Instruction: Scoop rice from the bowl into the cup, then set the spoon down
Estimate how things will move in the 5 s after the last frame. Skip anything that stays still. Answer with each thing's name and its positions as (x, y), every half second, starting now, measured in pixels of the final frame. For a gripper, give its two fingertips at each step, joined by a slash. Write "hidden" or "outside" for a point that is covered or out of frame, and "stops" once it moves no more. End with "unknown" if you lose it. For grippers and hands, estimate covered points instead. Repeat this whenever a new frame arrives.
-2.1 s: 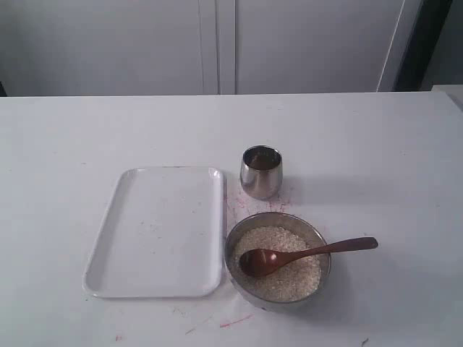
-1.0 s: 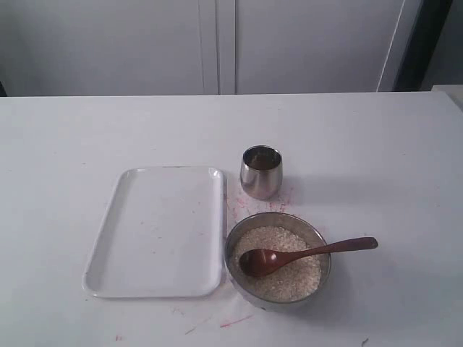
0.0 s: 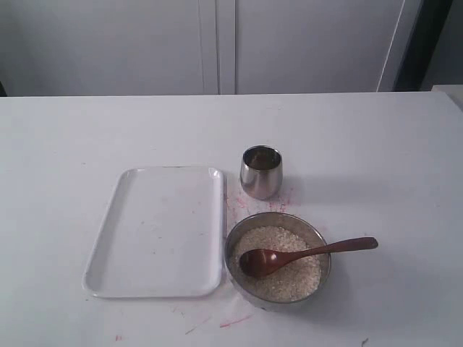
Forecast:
robot's right gripper: outside outside outside outside outside outside outside outside outside (351, 163)/(351, 163) (355, 240)/(355, 239)

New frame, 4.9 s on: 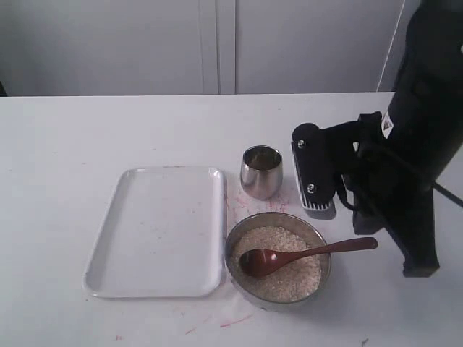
brown wooden spoon: (302, 254) (302, 254) (302, 254) (302, 254) (302, 254) (302, 254) (302, 254) (302, 254) (302, 254) (307, 248) (333, 227)
robot's right gripper: (361, 228)/(361, 228) (355, 264)/(353, 257) (362, 277)/(348, 238) (353, 264)/(341, 226) (342, 268)/(331, 231) (345, 269)/(333, 233) (350, 263)/(339, 233) (347, 259)/(336, 230) (343, 255)/(336, 235) (341, 252)/(337, 238) (360, 232)/(356, 218)

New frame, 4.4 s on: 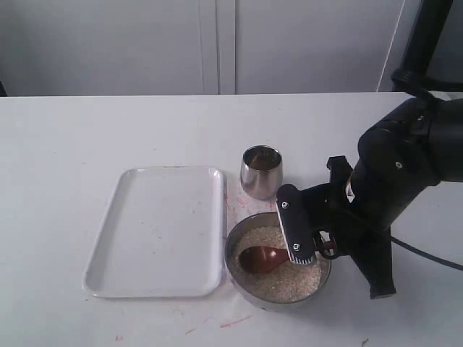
brown wooden spoon: (302, 252) (328, 231) (354, 210) (343, 207) (322, 212) hidden hidden hidden hidden hidden hidden
robot's right gripper: (341, 252)/(337, 238) (351, 236)/(346, 222) (408, 202)/(404, 186) (415, 207)/(412, 189) (391, 190)/(386, 173) (375, 199)/(367, 184) (373, 217)/(365, 202) (375, 237)/(368, 223) (377, 256)/(370, 240) (376, 257)/(371, 241) (376, 261)/(373, 244)

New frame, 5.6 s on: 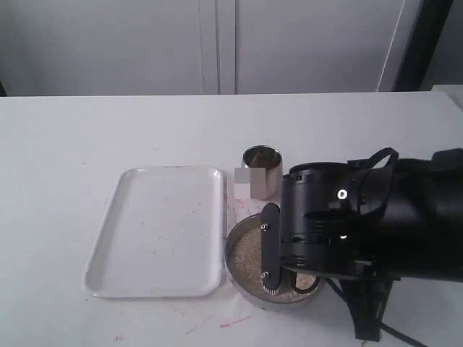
brown wooden spoon: hidden hidden (317, 255) (315, 218) (313, 180) (312, 161) (311, 155) (307, 139) (304, 130) (301, 127) (299, 123)
robot's right gripper: (376, 259)/(375, 242) (370, 285)/(370, 268) (367, 284)/(370, 268) (367, 260)/(372, 245) (361, 216)/(367, 203) (361, 181)/(367, 170) (342, 176)/(347, 165) (339, 154)/(343, 143) (339, 130)/(338, 119) (344, 105)/(340, 94) (330, 105)/(326, 94)

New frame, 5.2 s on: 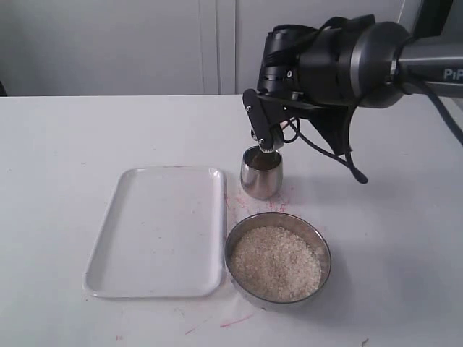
robot's right gripper: (332, 108)/(328, 97) (338, 114)/(334, 103) (342, 108)/(338, 96) (338, 116)/(335, 104) (340, 108)/(336, 96) (338, 94)/(333, 83) (340, 91)/(336, 80) (343, 109)/(339, 98) (337, 104)/(331, 93) stops

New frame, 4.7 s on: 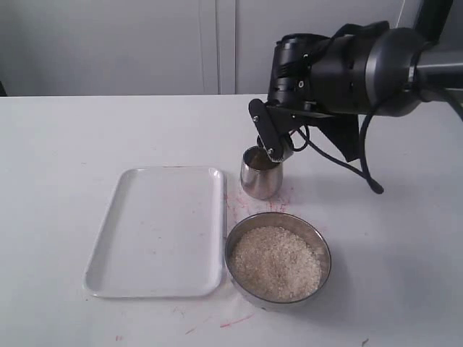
brown wooden spoon: (301, 129) (301, 129) (300, 127) (290, 104) (254, 68) (190, 56) (149, 73) (147, 120) (146, 168) (149, 195) (152, 213)
robot's right gripper: (338, 111)/(333, 100) (336, 102)/(331, 91) (337, 111)/(332, 100) (331, 110)/(331, 98) (268, 96)/(280, 90) (176, 94)/(191, 100) (108, 110)/(126, 116) (88, 173)/(106, 175) (134, 203)/(149, 203) (147, 239)/(161, 240) (145, 243)/(159, 244)

